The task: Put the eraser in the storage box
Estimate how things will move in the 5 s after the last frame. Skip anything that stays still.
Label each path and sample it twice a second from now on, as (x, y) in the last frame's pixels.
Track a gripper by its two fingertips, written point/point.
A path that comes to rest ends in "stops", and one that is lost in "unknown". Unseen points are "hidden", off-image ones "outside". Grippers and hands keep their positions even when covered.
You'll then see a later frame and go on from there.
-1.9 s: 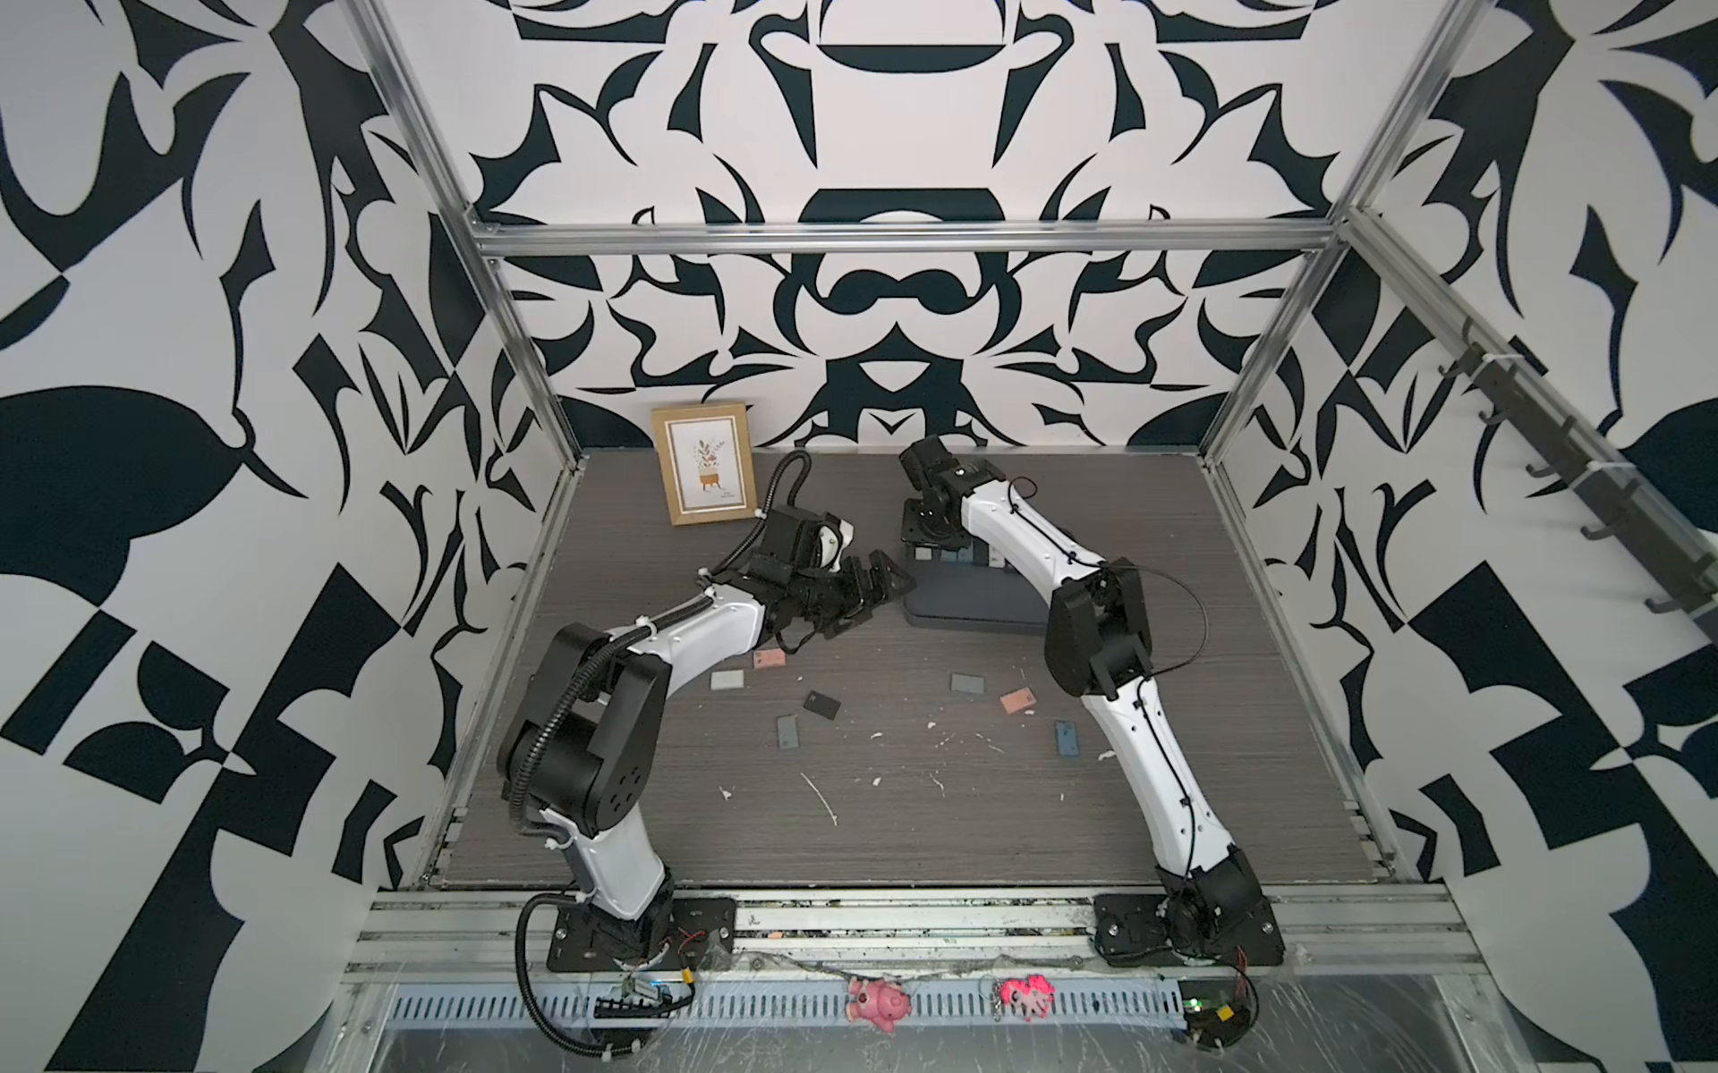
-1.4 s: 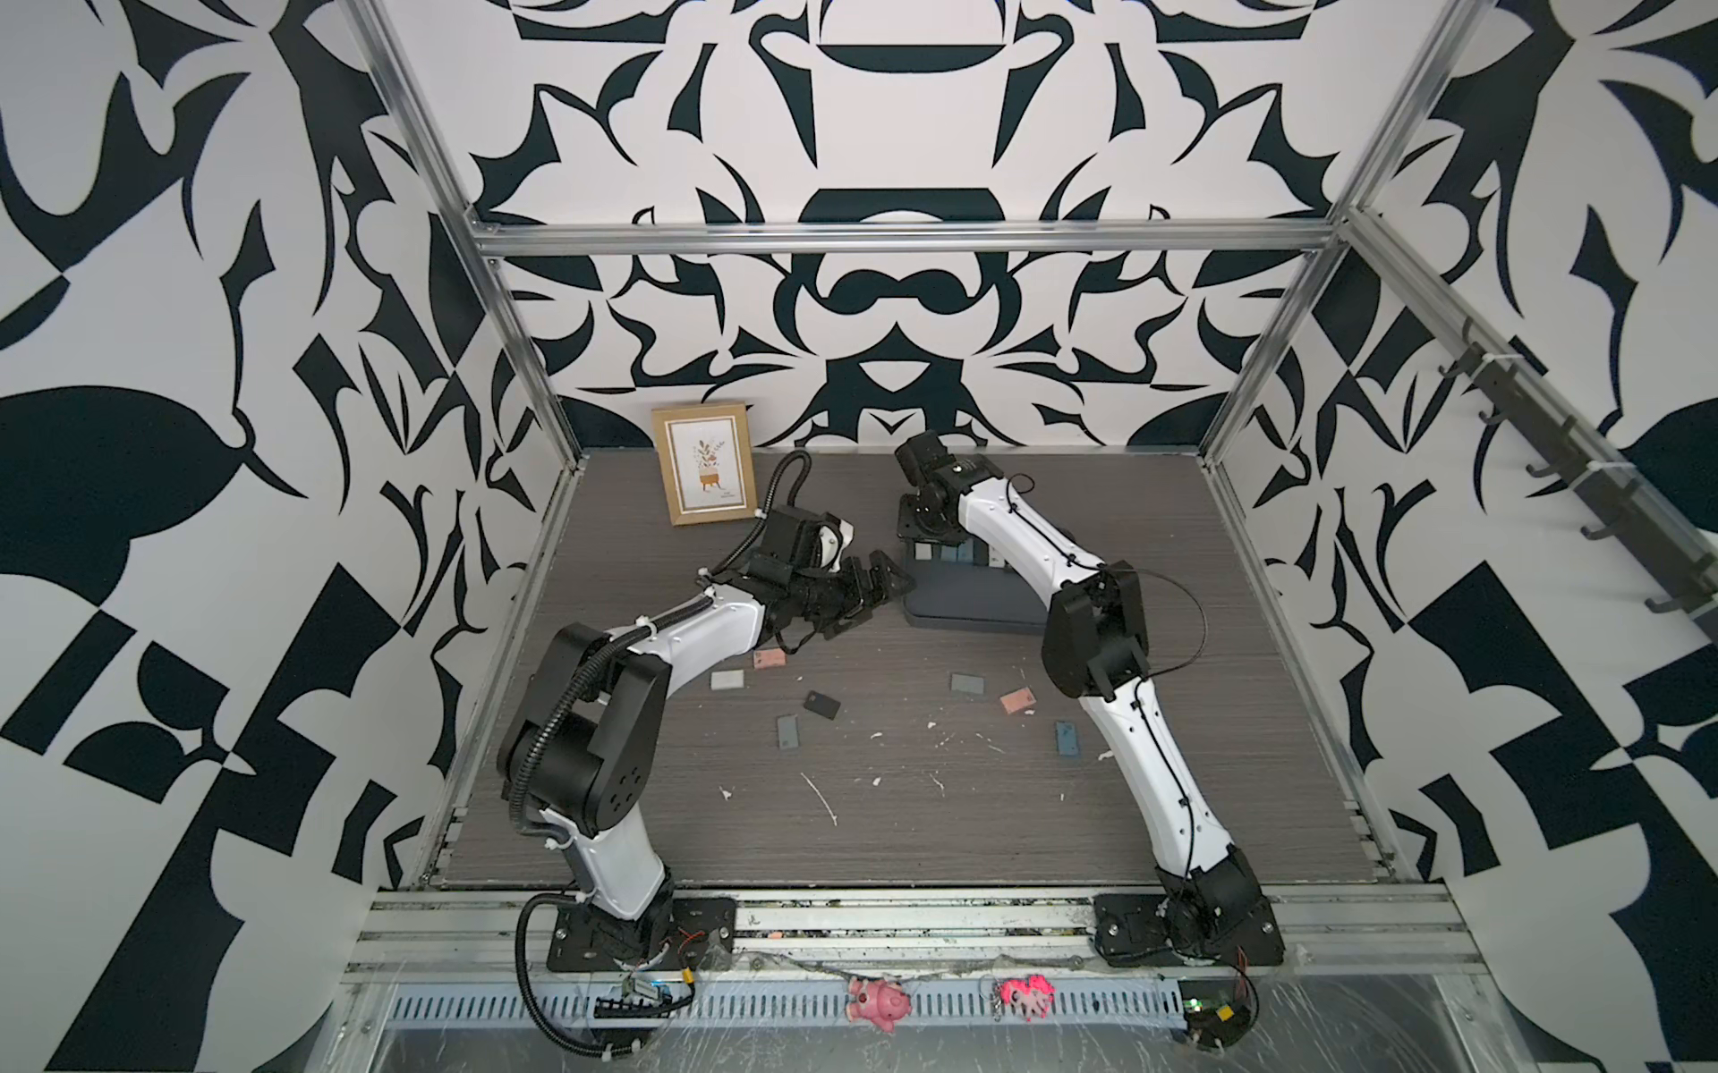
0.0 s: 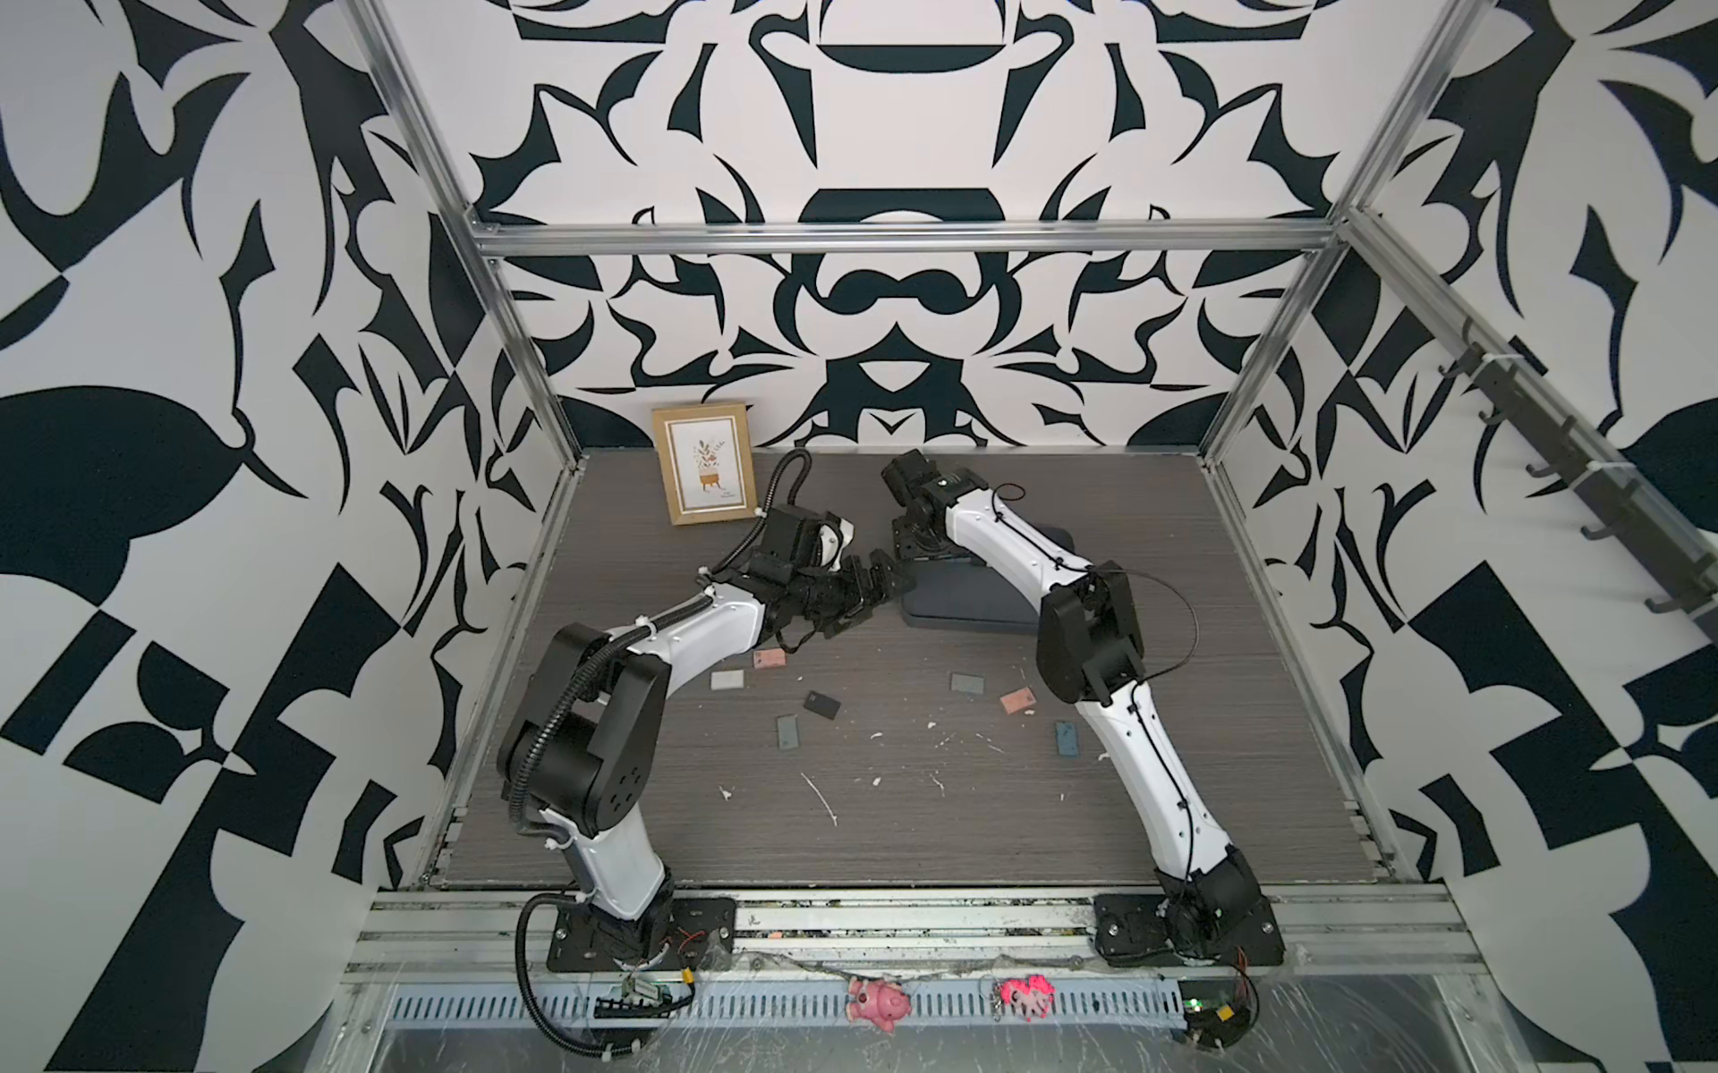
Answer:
robot's left gripper: (871, 611)/(914, 583) (871, 611)/(914, 583) (870, 611)/(914, 583) (870, 611)/(914, 583) (871, 605)/(915, 577) (871, 604)/(915, 576) (871, 605)/(916, 577) (851, 602)/(904, 579) (815, 630)/(875, 611) (807, 707)/(868, 680) (807, 727)/(867, 696)
robot's right gripper: (907, 550)/(953, 546) (912, 549)/(958, 545) (914, 547)/(960, 545) (919, 545)/(965, 544) (935, 542)/(981, 543) (934, 541)/(981, 543) (935, 520)/(984, 523) (979, 529)/(1041, 536) (1035, 577)/(1102, 588) (997, 617)/(1064, 618) (991, 620)/(1056, 620)

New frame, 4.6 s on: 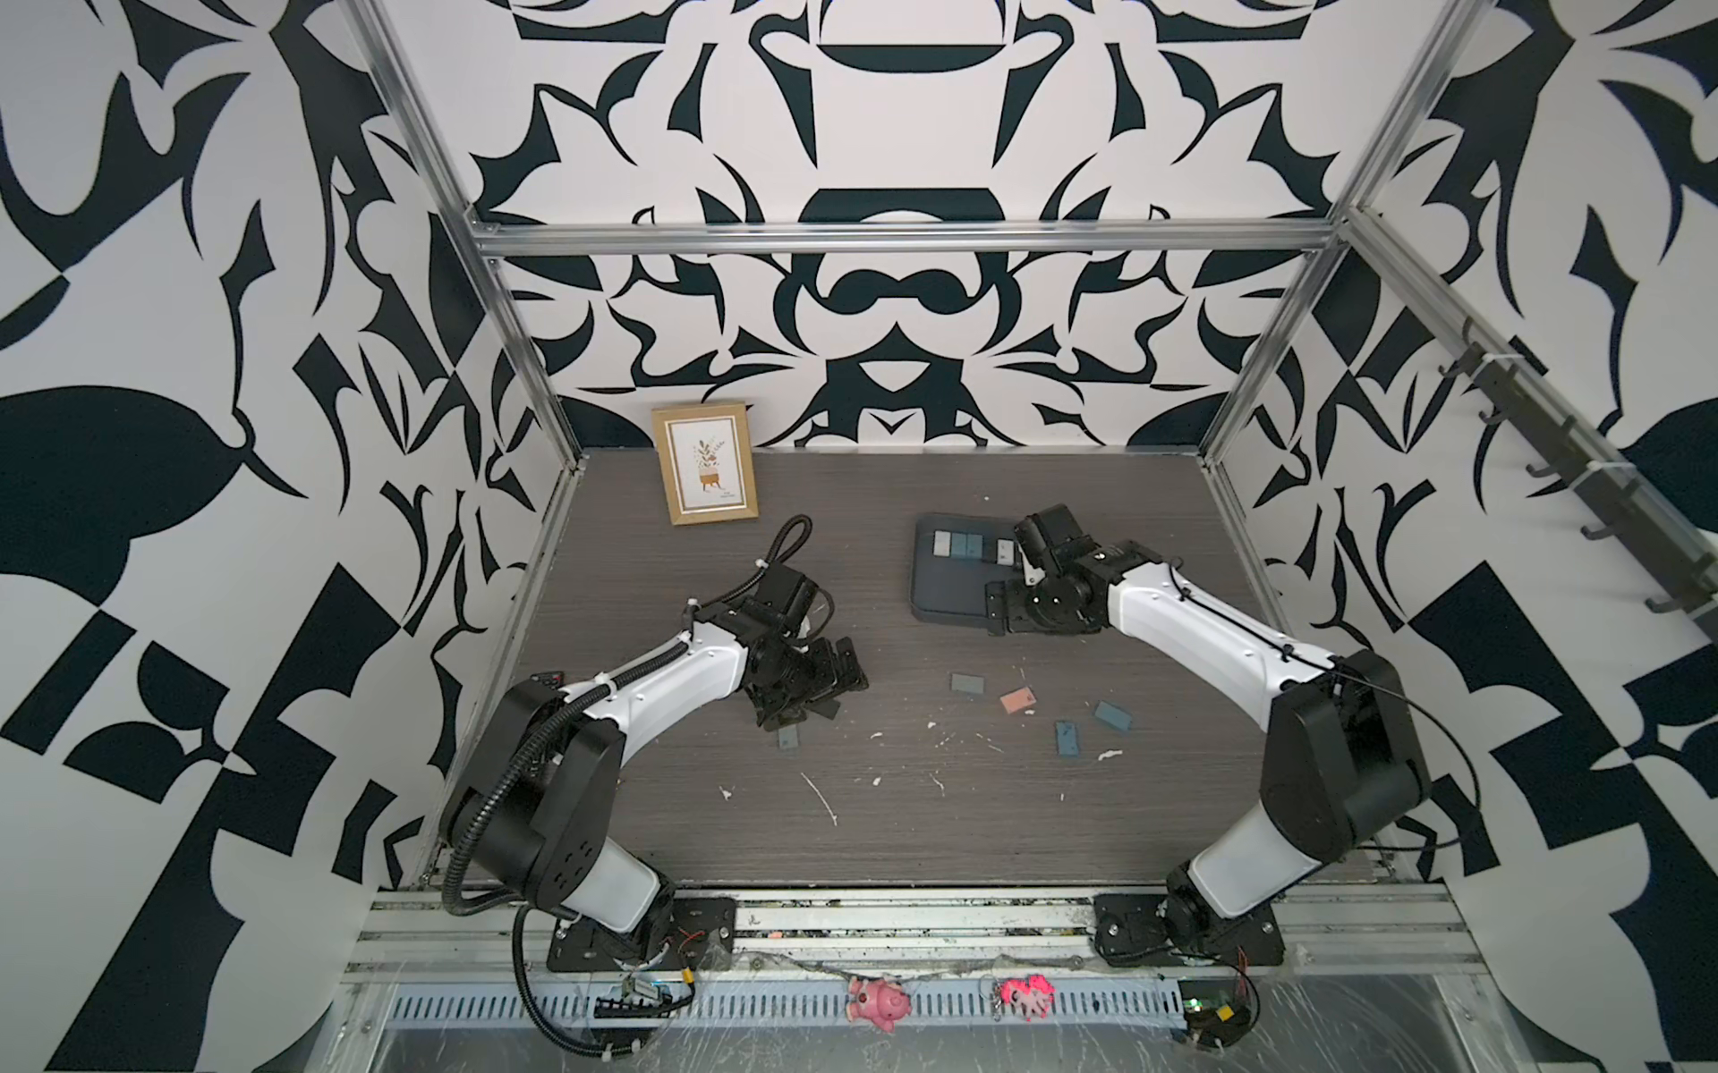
robot's left gripper: (806, 715)/(867, 686) (808, 729)/(868, 697) (828, 704)/(885, 672) (840, 687)/(896, 656) (779, 664)/(824, 620) (745, 698)/(774, 643) (749, 697)/(776, 644) (747, 696)/(775, 644) (746, 694)/(775, 643) (771, 670)/(804, 623) (866, 600)/(906, 562)
robot's right gripper: (992, 617)/(1058, 617) (990, 620)/(1056, 620) (985, 616)/(1050, 616) (974, 621)/(1039, 621) (907, 666)/(968, 663) (831, 694)/(884, 685) (837, 689)/(867, 683) (850, 686)/(864, 683) (861, 679)/(874, 676) (889, 649)/(903, 647) (1004, 568)/(1018, 570)

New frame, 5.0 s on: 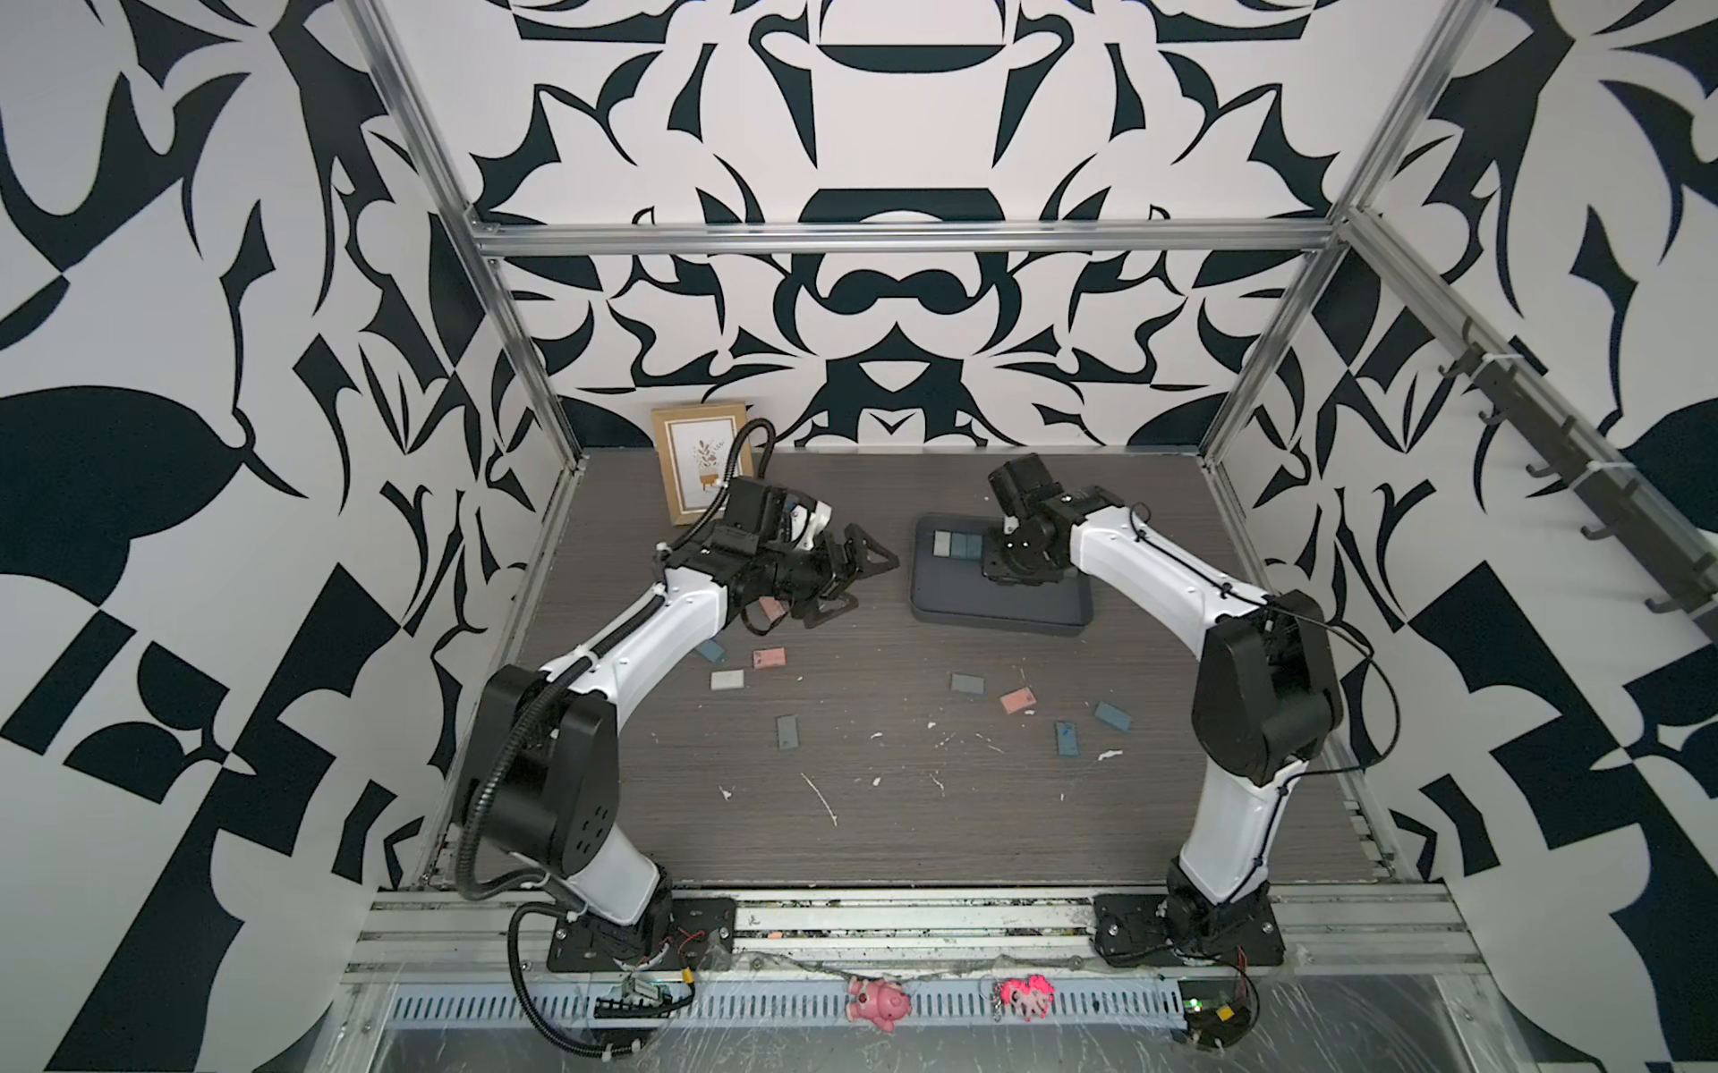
dark gray storage box: (1001, 571) (1001, 571) (1001, 571) (1001, 571) (1003, 572) (1006, 574) (1007, 574) (1007, 574) (1007, 574) (989, 578) (966, 584)
robot's left gripper: (859, 603)/(899, 564) (908, 606)/(954, 574) (907, 608)/(953, 576) (907, 608)/(953, 576) (907, 608)/(953, 576) (907, 608)/(953, 576) (900, 603)/(949, 574) (882, 585)/(932, 558) (889, 584)/(936, 556) (886, 593)/(931, 564) (861, 611)/(908, 580)
robot's right gripper: (995, 570)/(1009, 571) (1038, 577)/(1052, 579) (1060, 583)/(1074, 585) (1062, 587)/(1079, 589) (1062, 582)/(1081, 583) (1061, 582)/(1084, 583) (1049, 571)/(1088, 573) (1067, 548)/(1122, 563) (1034, 567)/(1089, 584) (998, 565)/(1054, 575) (967, 575)/(1024, 580)

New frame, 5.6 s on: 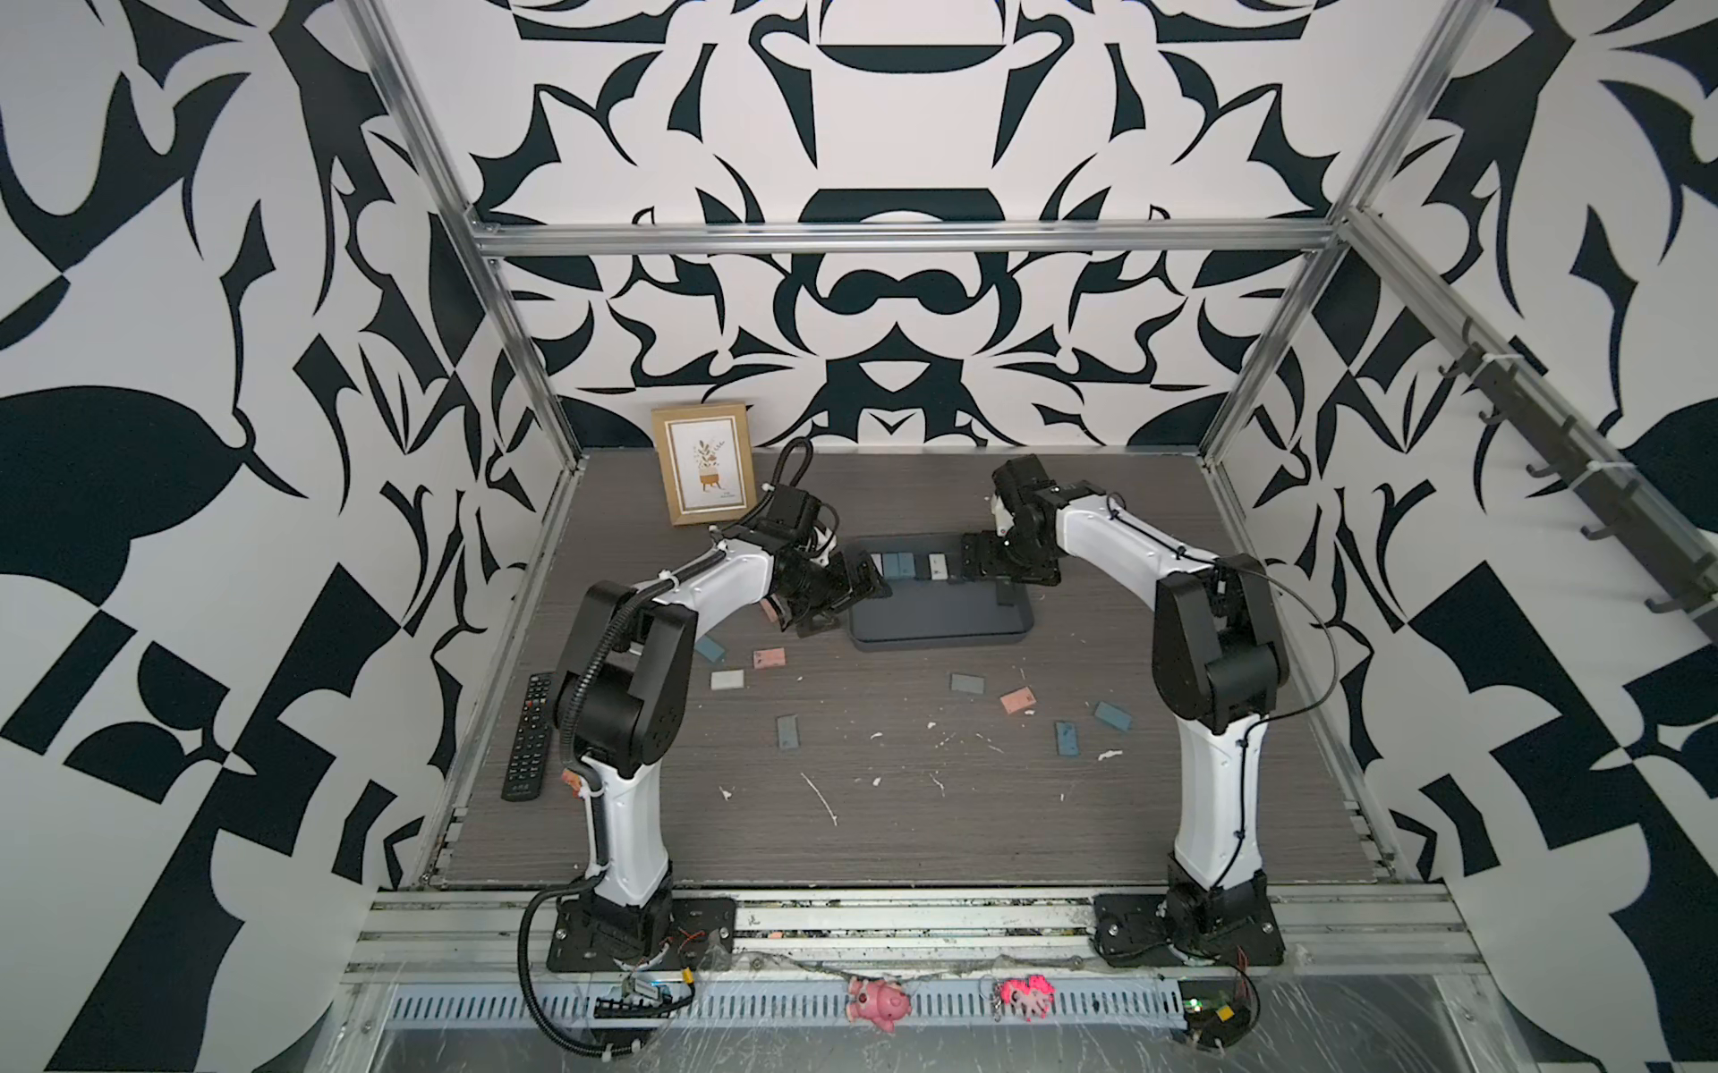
robot's left gripper: (839, 622)/(889, 592) (820, 596)/(876, 571) (761, 681)/(827, 658) (758, 731)/(819, 716) (751, 733)/(811, 723) (765, 736)/(805, 732) (776, 735)/(798, 734) (779, 734)/(797, 734) (780, 733)/(797, 733) (788, 725)/(805, 725) (815, 659)/(832, 658)
robot's right gripper: (962, 574)/(1020, 578) (1005, 553)/(1068, 561) (963, 594)/(1028, 589) (943, 632)/(1007, 623) (944, 637)/(1007, 628) (942, 638)/(1005, 631) (942, 640)/(1005, 633) (941, 638)/(1004, 631) (940, 637)/(1003, 630) (943, 634)/(1006, 628) (973, 610)/(1037, 611)

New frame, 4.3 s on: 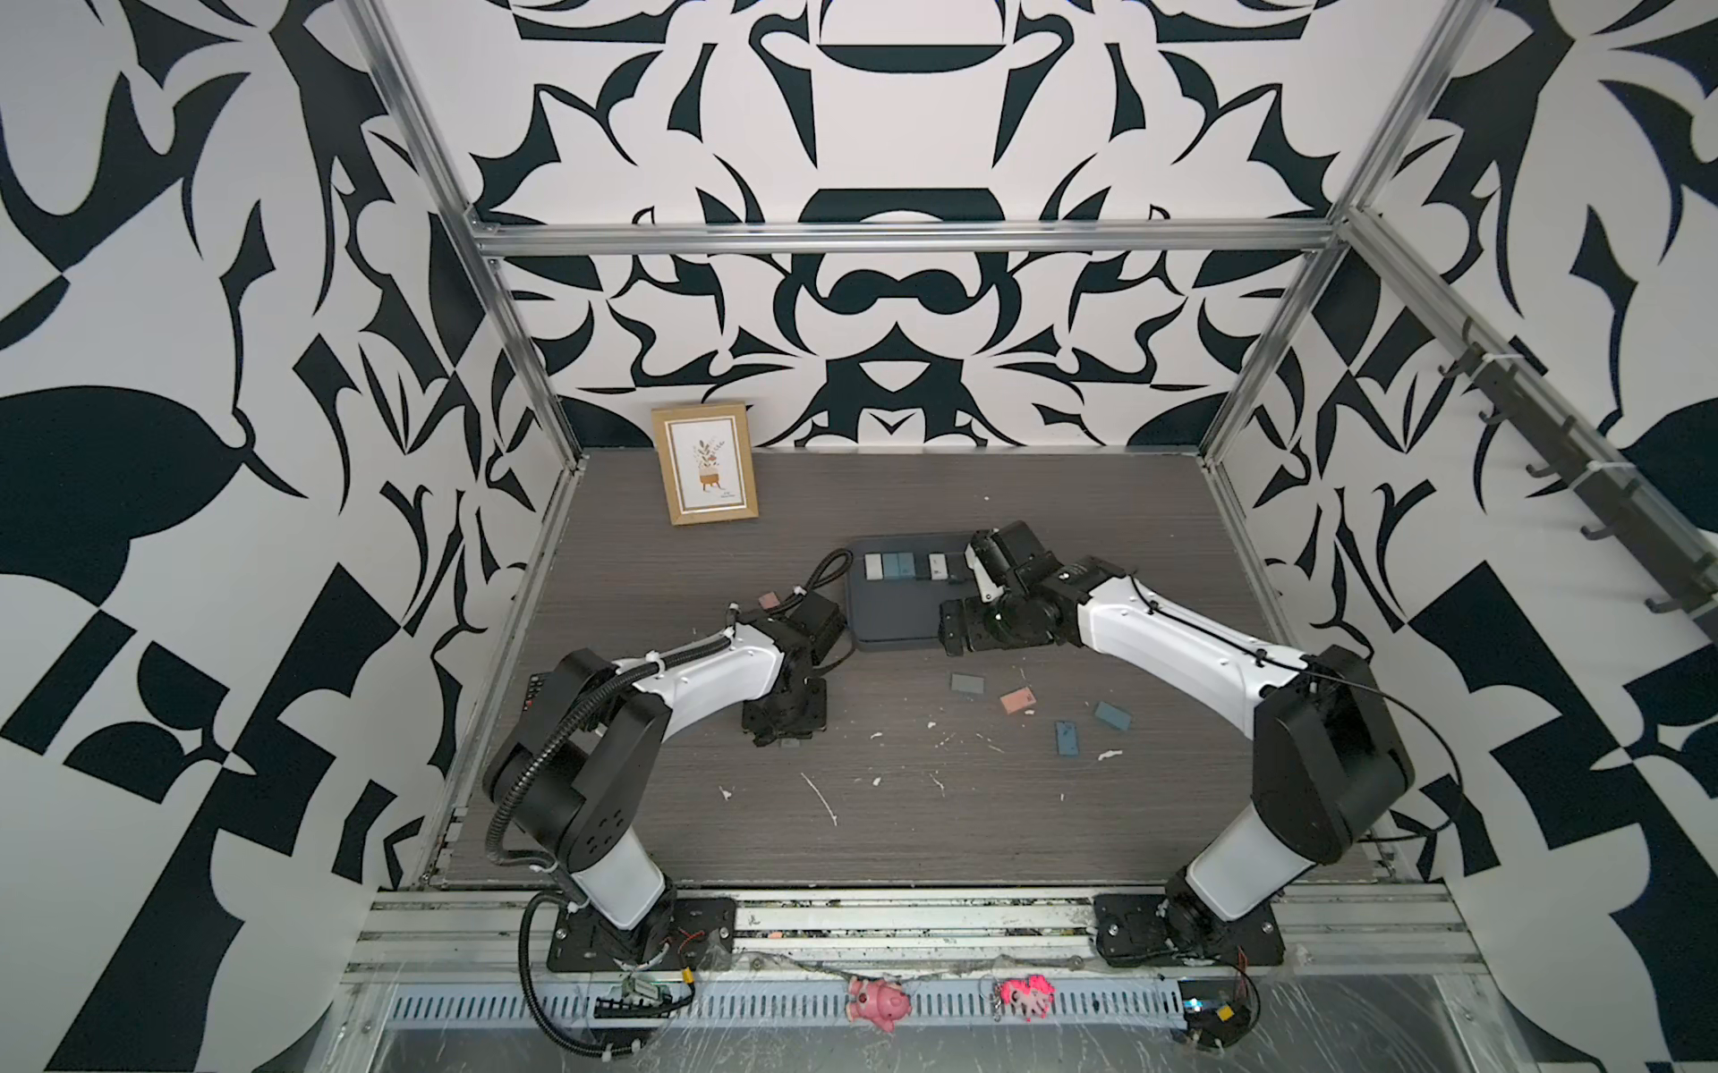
gray eraser: (787, 732) hidden hidden hidden hidden hidden (991, 596) stops
robot's left gripper: (784, 732)/(801, 732) (800, 695)/(817, 694) (848, 602)/(865, 602) (925, 565)/(941, 564) (977, 585)/(991, 584) (982, 595)/(996, 593) (982, 591)/(997, 590) (977, 590)/(996, 588) (974, 591)/(999, 589) (979, 590)/(1009, 584) (982, 591)/(1015, 583)
robot's right gripper: (941, 636)/(1004, 630) (957, 623)/(1020, 620) (998, 594)/(1061, 602) (1021, 577)/(1083, 591) (1050, 571)/(1110, 593) stops

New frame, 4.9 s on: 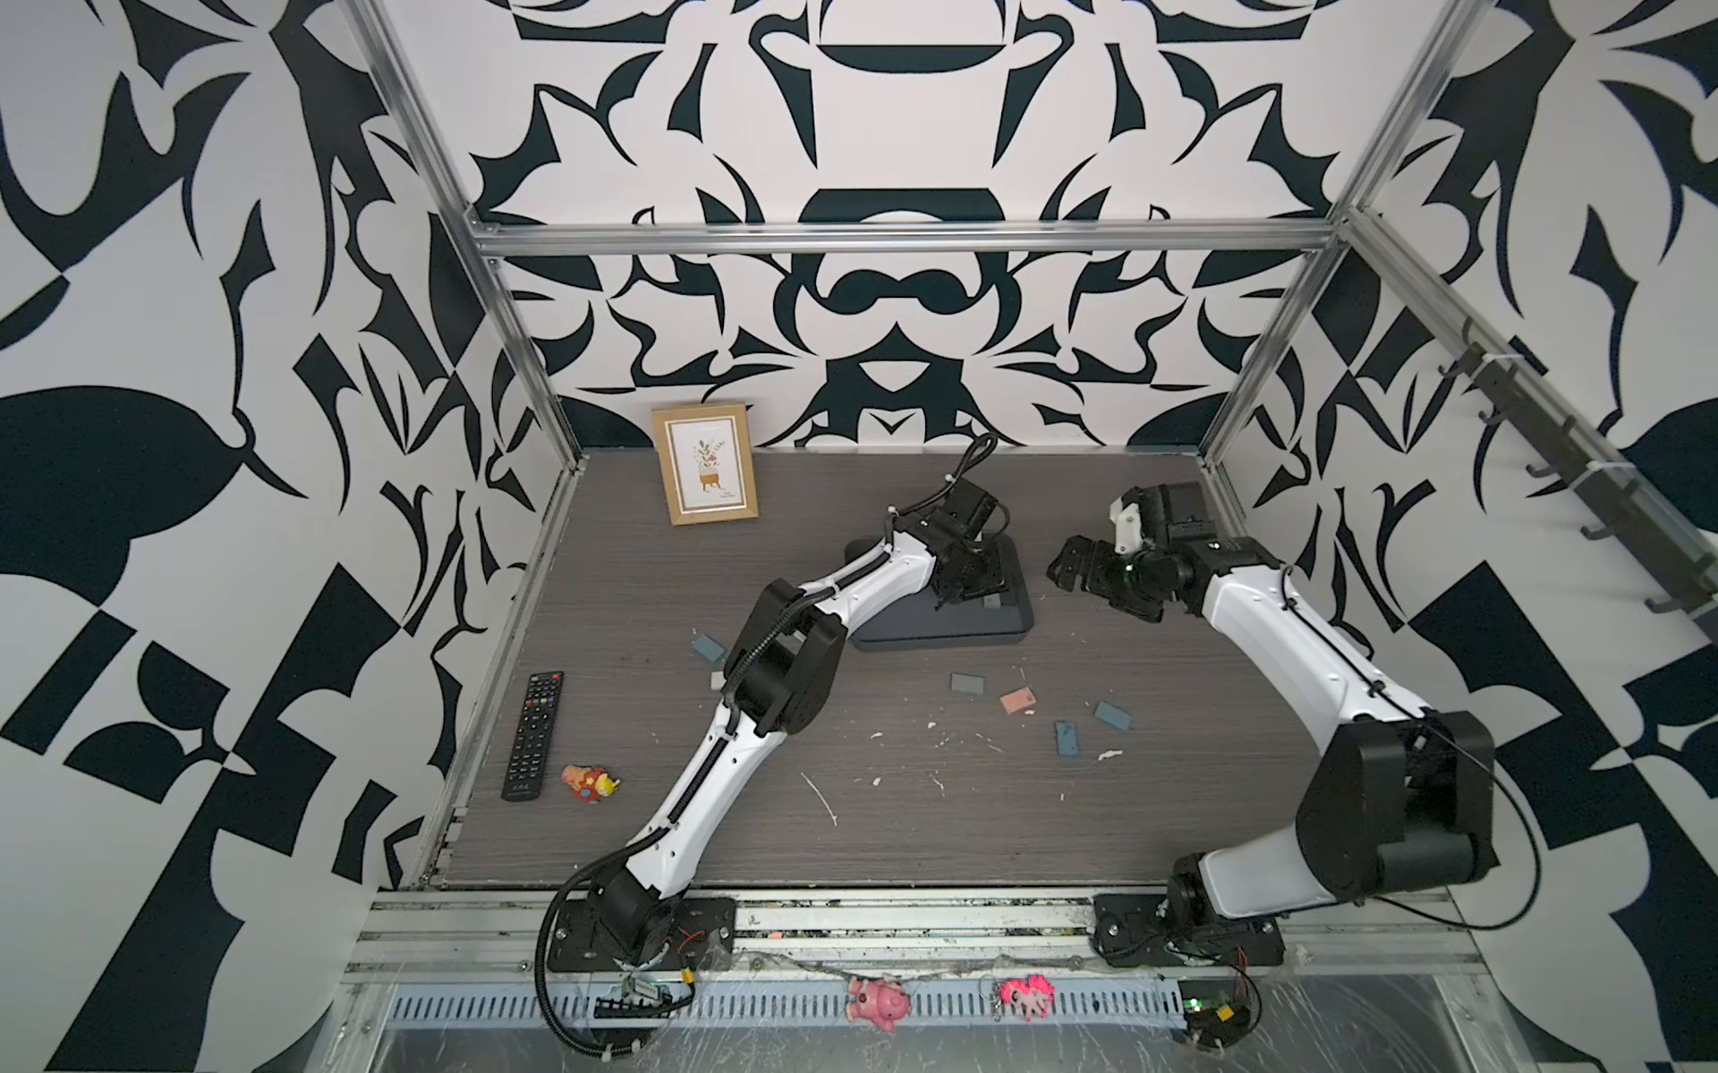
pink eraser: (1017, 700) (1017, 700) hidden hidden hidden hidden hidden hidden hidden hidden (972, 593)
robot's left gripper: (983, 590)/(1014, 583) (974, 588)/(1020, 577) (954, 560)/(1017, 550) (868, 567)/(938, 566) (822, 604)/(890, 598) (834, 624)/(899, 615) (843, 624)/(906, 613) (854, 628)/(915, 617) (859, 634)/(920, 622) (865, 627)/(922, 611) (852, 615)/(904, 593)
robot's right gripper: (1051, 571)/(1109, 595) (1058, 575)/(1119, 600) (1068, 632)/(1135, 656) (1004, 695)/(1073, 707) (982, 713)/(1047, 729) (978, 707)/(1033, 722) (991, 696)/(1027, 705) (1001, 690)/(1024, 694) (1014, 696)/(1029, 696) (1017, 620)/(1033, 620) (968, 579)/(982, 579)

